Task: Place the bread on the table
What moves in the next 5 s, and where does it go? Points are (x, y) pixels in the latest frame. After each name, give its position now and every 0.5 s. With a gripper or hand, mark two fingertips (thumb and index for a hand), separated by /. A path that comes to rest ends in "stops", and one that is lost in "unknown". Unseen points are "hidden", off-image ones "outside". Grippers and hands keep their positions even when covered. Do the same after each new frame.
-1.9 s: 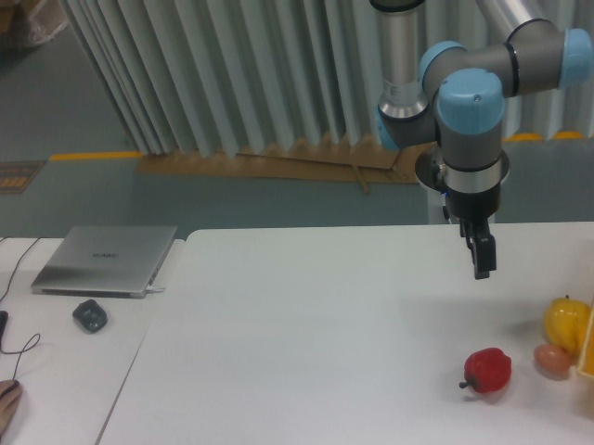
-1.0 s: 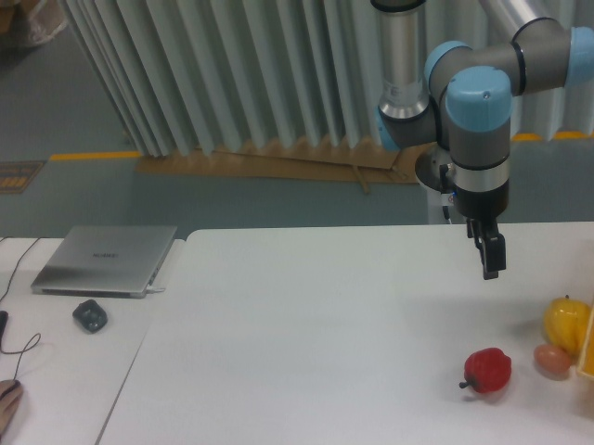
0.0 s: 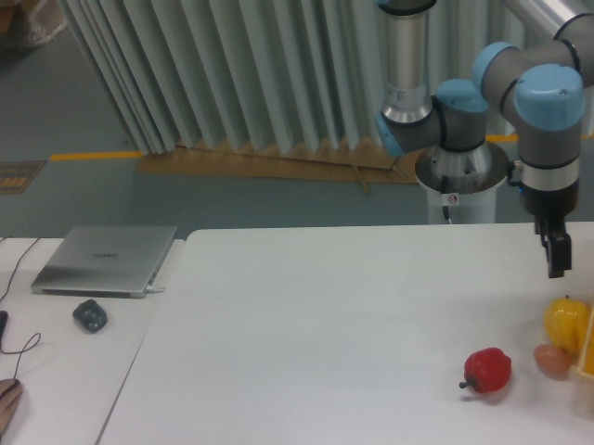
gripper: (557, 275)/(544, 234) outside/(592, 240) outside outside outside outside outside outside outside outside outside

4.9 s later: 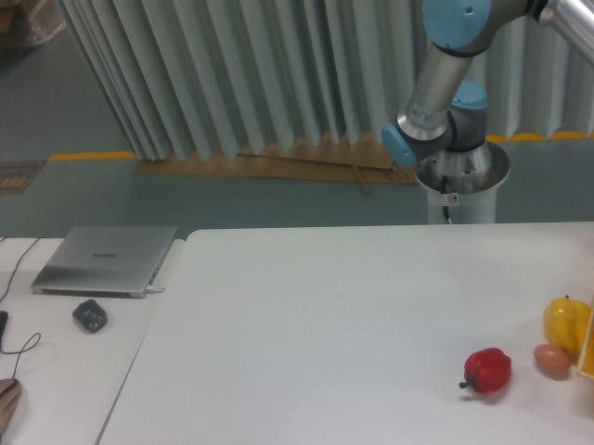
baguette bread: hidden hidden hidden (591, 280) (588, 273) (586, 265) (583, 257) (520, 264) (470, 281) (421, 299) (428, 293)
yellow basket: (588, 350) (588, 346) (586, 337) (584, 328) stops
yellow bell pepper: (568, 325) (566, 325) (561, 325) (557, 325) stops
human hand: (1, 404)/(14, 381) (1, 404)/(15, 381) (1, 404)/(16, 381) (2, 404)/(18, 381) (2, 405)/(18, 381) (1, 405)/(15, 382) (1, 406)/(13, 383) (1, 406)/(13, 383) (1, 408)/(10, 387) stops
gripper: outside outside outside outside outside outside (591, 265)/(585, 251) (511, 270)/(503, 257) (449, 297)/(440, 285) (408, 310)/(400, 298) (405, 304)/(398, 293)

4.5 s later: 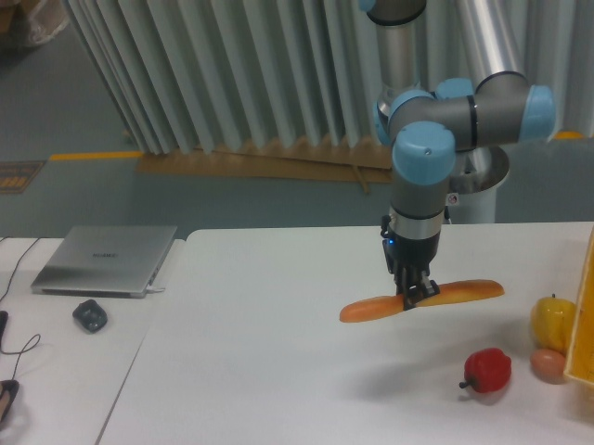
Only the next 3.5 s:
baguette bread: (421, 299) (428, 293) (434, 290) (443, 293) (431, 334) (433, 343) stops
human hand: (0, 410)/(6, 392) (0, 409)/(7, 389) (0, 407)/(10, 385) (1, 403)/(14, 380) (1, 405)/(14, 382) (1, 406)/(11, 384) (0, 408)/(2, 391) (0, 408)/(2, 391)
gripper: (408, 310)/(400, 298) (405, 304)/(398, 293) (427, 300)/(420, 288) (430, 302)/(422, 289) (437, 314)/(415, 277) (438, 313)/(415, 277) (447, 312)/(425, 274) (466, 294)/(456, 253)

